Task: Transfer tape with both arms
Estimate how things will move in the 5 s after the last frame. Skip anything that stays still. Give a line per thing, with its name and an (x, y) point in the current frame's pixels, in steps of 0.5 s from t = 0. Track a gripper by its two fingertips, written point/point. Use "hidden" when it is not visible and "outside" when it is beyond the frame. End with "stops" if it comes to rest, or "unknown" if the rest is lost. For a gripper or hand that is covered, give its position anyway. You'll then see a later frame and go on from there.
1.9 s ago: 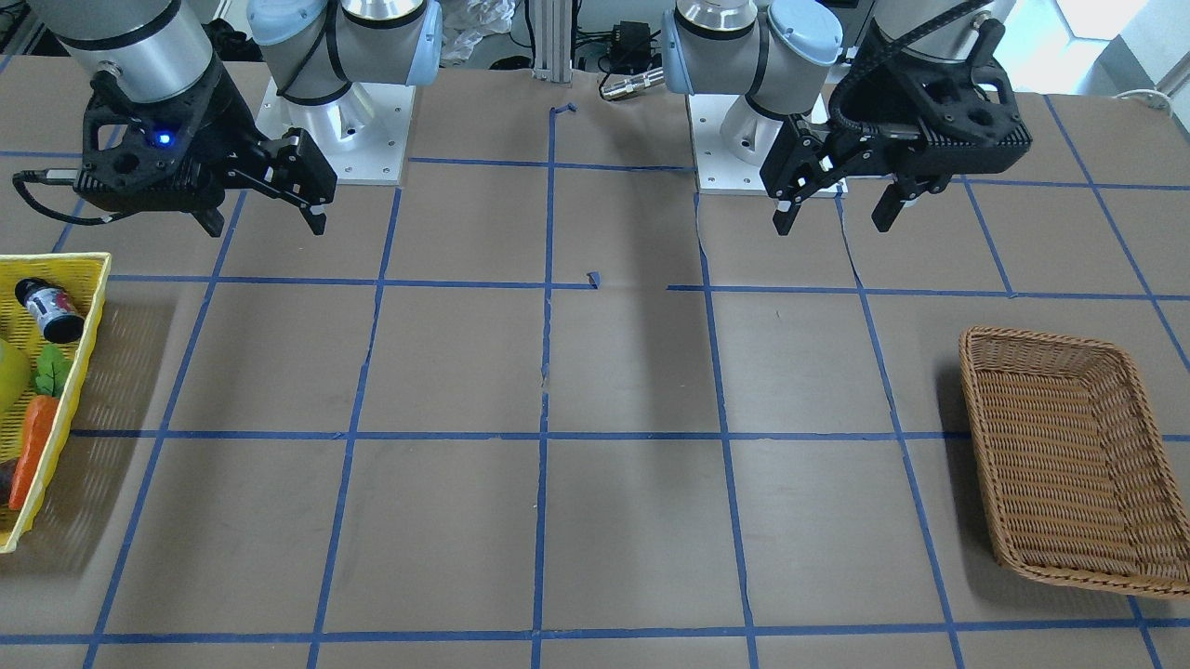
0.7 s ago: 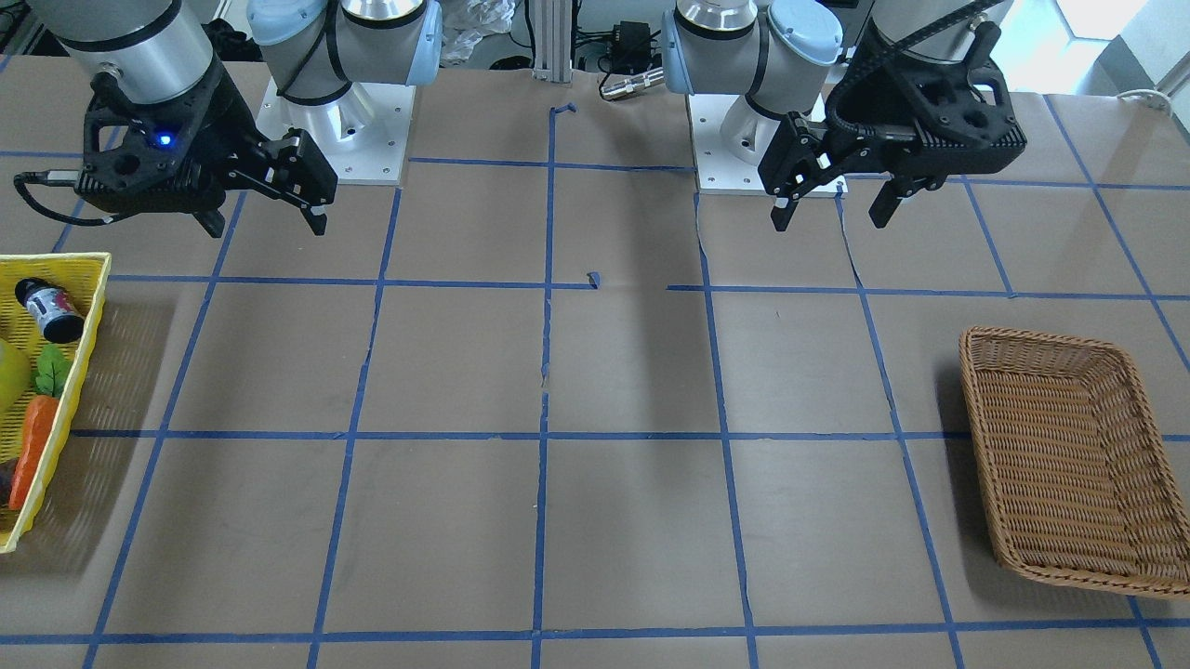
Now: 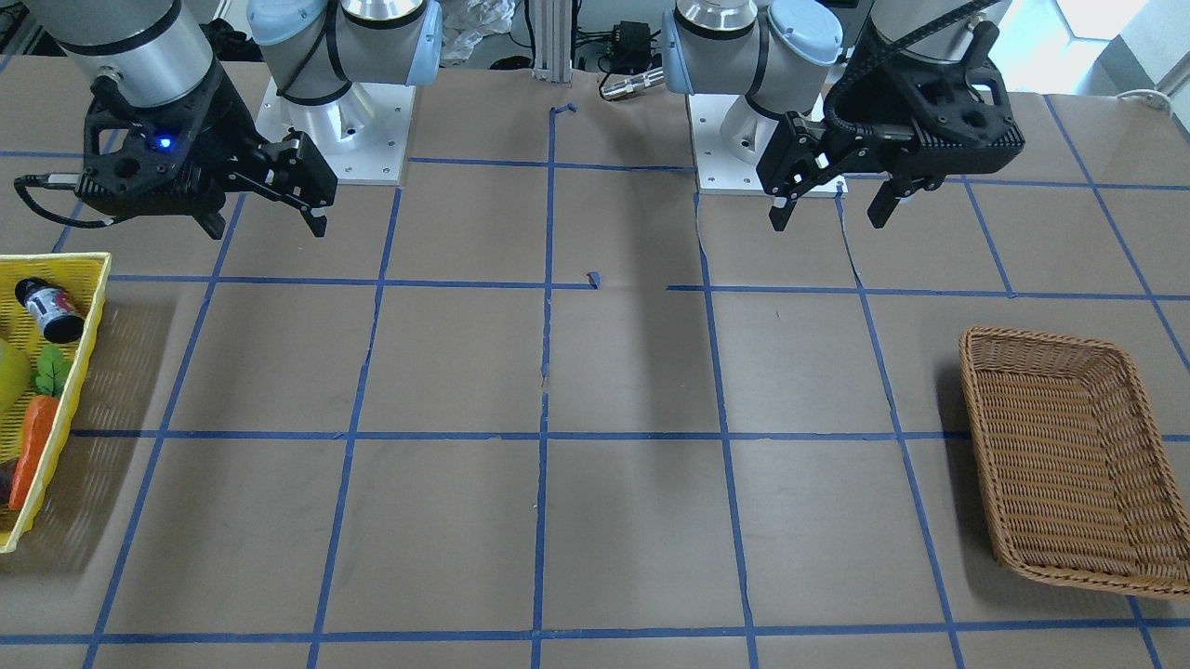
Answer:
robot's right gripper: (319, 230)/(225, 232) (318, 230)/(225, 232) (282, 246)/(187, 243) (63, 315)/outside outside outside (4, 418)/outside (14, 412)/outside outside outside (77, 393)/(62, 382)

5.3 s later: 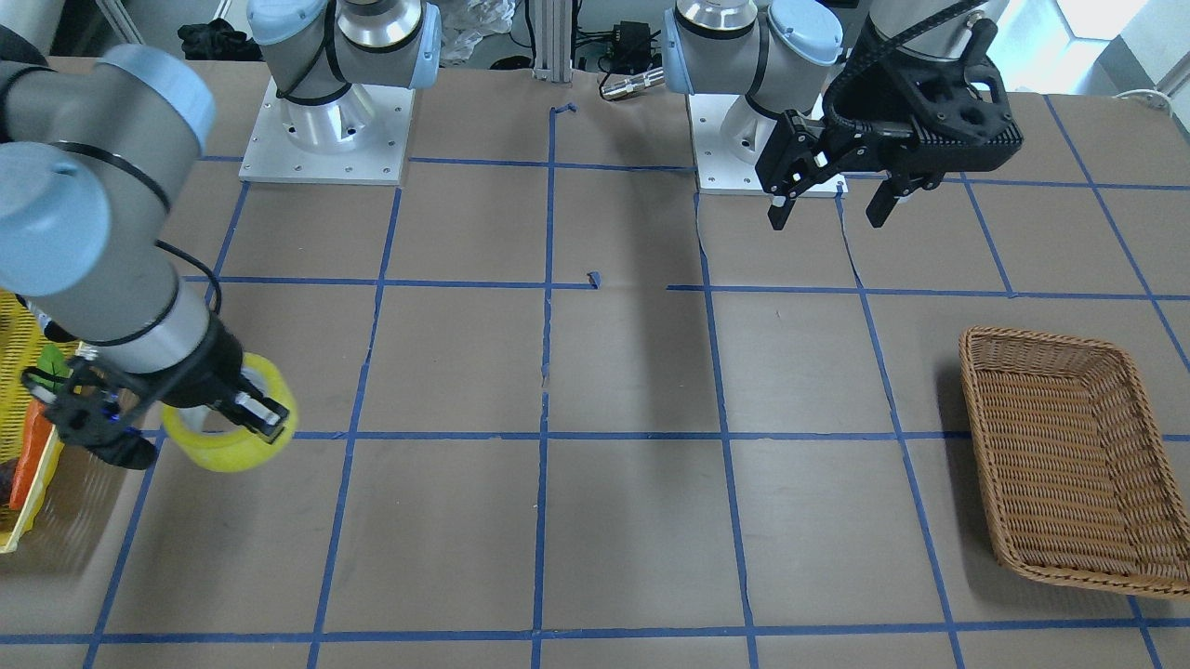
yellow tape roll: (229, 414) (340, 437) (452, 460) (550, 479) (549, 471) (548, 463) (547, 457) (547, 457) (547, 457) (624, 458) (707, 460)
robot's left gripper: (867, 222)/(777, 225) (868, 222)/(778, 225) (867, 222)/(777, 225) (867, 222)/(777, 225) (866, 222)/(777, 225) (815, 252)/(731, 259) (691, 377)/(613, 379) (637, 432)/(565, 433) (621, 453)/(560, 455) (595, 461)/(574, 463) (637, 468)/(620, 469)
robot's right gripper: (265, 431)/(250, 421) (469, 466)/(455, 456) (573, 479)/(561, 468) (587, 481)/(559, 456) (555, 447)/(488, 410) (438, 401)/(354, 379) (407, 393)/(322, 376) (399, 402)/(312, 388) (372, 375)/(278, 372) (298, 328)/(200, 326) (281, 311)/(182, 311)

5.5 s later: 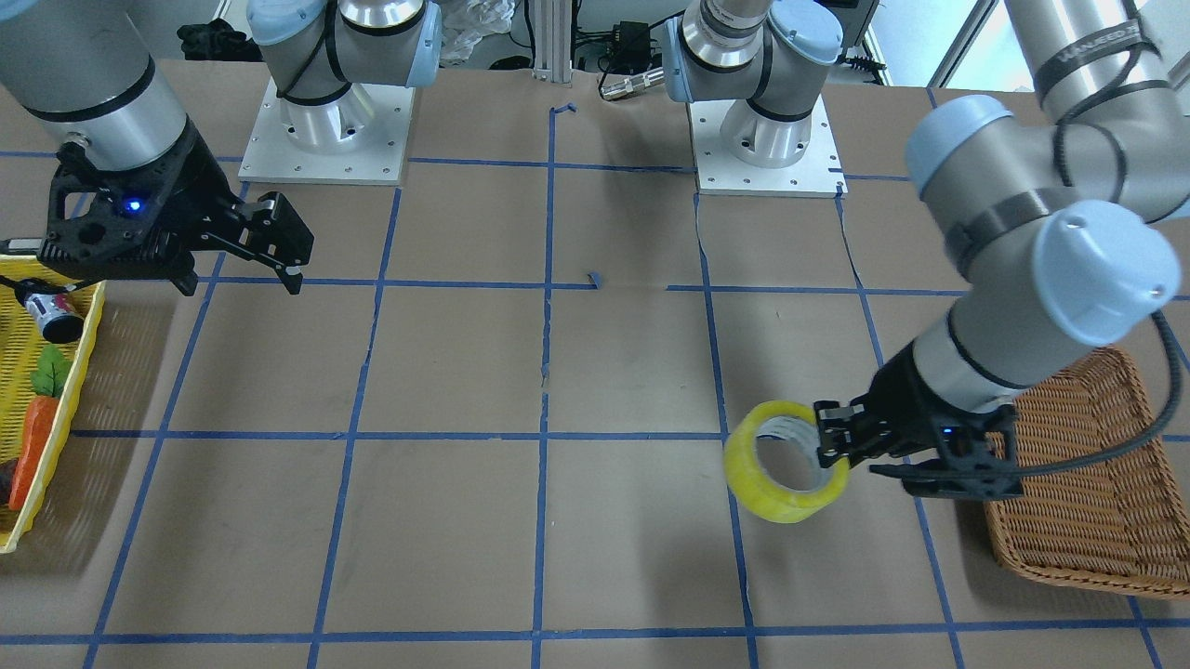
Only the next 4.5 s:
yellow tape roll: (786, 461) (914, 449) (1041, 437) (1043, 451) (1043, 463) stops
robot's left gripper: (842, 459)/(824, 458) (1045, 442)/(1027, 438) (1112, 451)/(1095, 447) (1099, 462)/(1080, 456) (1128, 463)/(1055, 444) (1012, 398)/(929, 388) (812, 306)/(724, 308) (786, 250)/(695, 252) (852, 240)/(761, 239) (854, 238)/(764, 236)
robot's right gripper: (294, 286)/(198, 288) (297, 286)/(202, 286) (297, 291)/(202, 292) (298, 293)/(203, 293) (298, 293)/(203, 294) (297, 293)/(202, 294) (295, 293)/(201, 294) (296, 291)/(201, 292) (318, 282)/(225, 284) (327, 282)/(235, 286)

